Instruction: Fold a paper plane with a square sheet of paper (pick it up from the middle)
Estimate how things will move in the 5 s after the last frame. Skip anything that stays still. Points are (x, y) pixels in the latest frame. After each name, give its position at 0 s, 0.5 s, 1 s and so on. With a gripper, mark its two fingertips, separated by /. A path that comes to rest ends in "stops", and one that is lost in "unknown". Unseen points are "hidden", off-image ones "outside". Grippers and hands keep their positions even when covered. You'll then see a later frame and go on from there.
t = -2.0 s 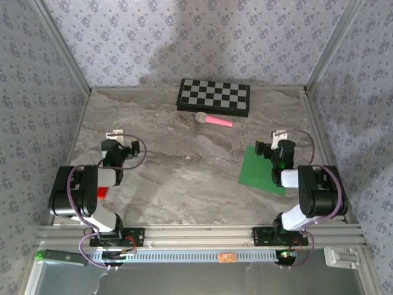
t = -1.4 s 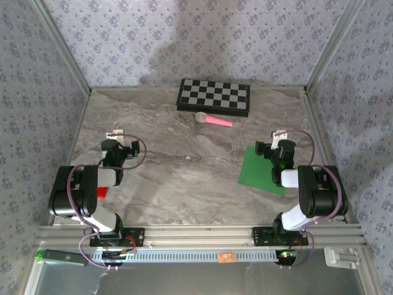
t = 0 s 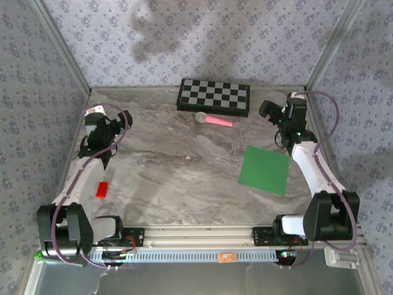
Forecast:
green paper sheet: (265, 170) (249, 166) (233, 161) (216, 157) (197, 152) (193, 151) (193, 151) (193, 151) (194, 152) (203, 144) (204, 146)
robot's left gripper: (105, 123)/(125, 114) (120, 133)/(138, 124) (124, 134)/(141, 126) (129, 133)/(146, 125) (158, 138)/(177, 134) (183, 143)/(201, 142) (185, 149)/(203, 151) (185, 150)/(201, 152) (186, 150)/(200, 151) (198, 141)/(203, 139) (199, 148)/(202, 146)
robot's right gripper: (267, 105)/(286, 115) (262, 148)/(279, 161) (240, 154)/(257, 167) (189, 138)/(204, 150) (200, 128)/(213, 141) (230, 132)/(245, 145) (233, 132)/(248, 145) (233, 132)/(248, 145) (232, 132)/(248, 145) (235, 128)/(248, 141) (226, 134)/(235, 143)

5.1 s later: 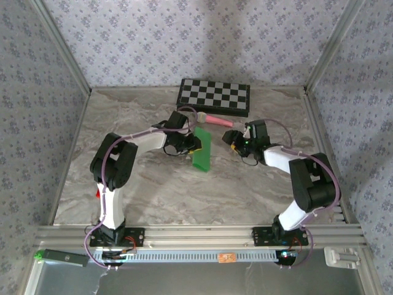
green paper sheet: (202, 149) (199, 151) (197, 152) (197, 152) stops
robot's left gripper: (197, 150)/(201, 148) (193, 153)/(196, 152) (190, 154)/(195, 152) (182, 158)/(194, 154) (184, 158)/(192, 156) stops
robot's right gripper: (223, 138)/(232, 146) (206, 150)/(208, 151) (206, 153)/(207, 154) (205, 153)/(206, 154) (207, 149)/(210, 152) (217, 151)/(221, 154) (216, 151)/(220, 154) (215, 153)/(219, 156) (209, 154)/(213, 156) (204, 153)/(207, 155) (200, 153)/(203, 155)

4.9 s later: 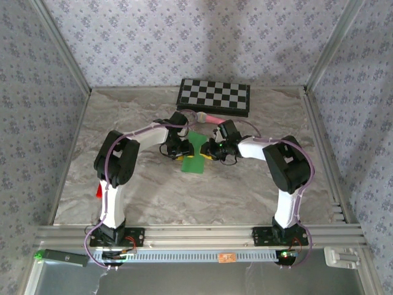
robot's left gripper: (184, 161)/(191, 159) (184, 161)/(191, 159) (184, 161)/(191, 159) (181, 156)/(190, 153) (188, 146)/(191, 145) (196, 155)/(196, 155) (193, 158)/(193, 158) (188, 159)/(189, 159) (178, 157)/(178, 157) (189, 162)/(189, 162) (181, 166)/(181, 165)

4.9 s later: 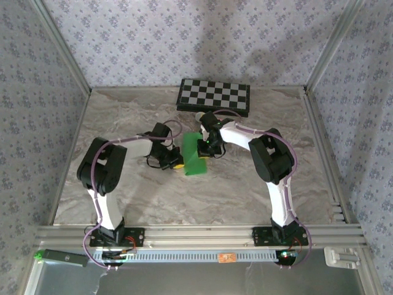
robot's left gripper: (183, 166)/(183, 165) (192, 158)/(192, 158) (186, 171)/(186, 171) (185, 167)/(185, 166) (188, 174)/(188, 174) (183, 158)/(183, 158) (189, 153)/(189, 153) (178, 151)/(178, 151) (191, 145)/(191, 145) (180, 143)/(180, 143) (187, 141)/(187, 141)

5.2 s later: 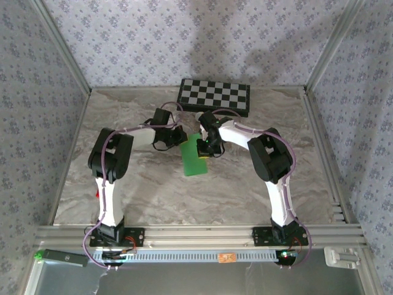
robot's left gripper: (187, 140)/(187, 140) (181, 138)/(181, 138) (171, 130)/(172, 129) (178, 147)/(182, 145) (190, 147)/(193, 145) (188, 149)/(190, 147) (187, 149)/(188, 148) (187, 149)/(188, 148) (187, 149)/(188, 148) (187, 149)/(190, 147) (187, 143)/(189, 142)
robot's right gripper: (203, 161)/(204, 161) (203, 161)/(204, 161) (202, 160)/(203, 160) (202, 157)/(203, 157) (210, 157)/(216, 160) (208, 160)/(214, 164) (202, 165)/(208, 169) (199, 166)/(203, 169) (202, 166)/(204, 168) stops

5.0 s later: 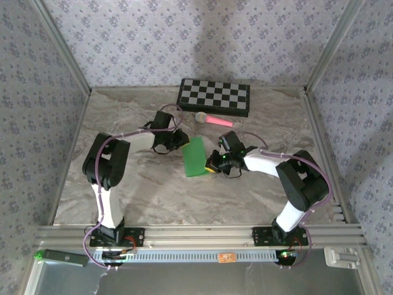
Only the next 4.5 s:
robot's right gripper: (206, 167)/(207, 167) (198, 160)/(198, 160) (195, 158)/(195, 158) (207, 169)/(208, 169) (202, 165)/(202, 165) (191, 160)/(192, 160) stops

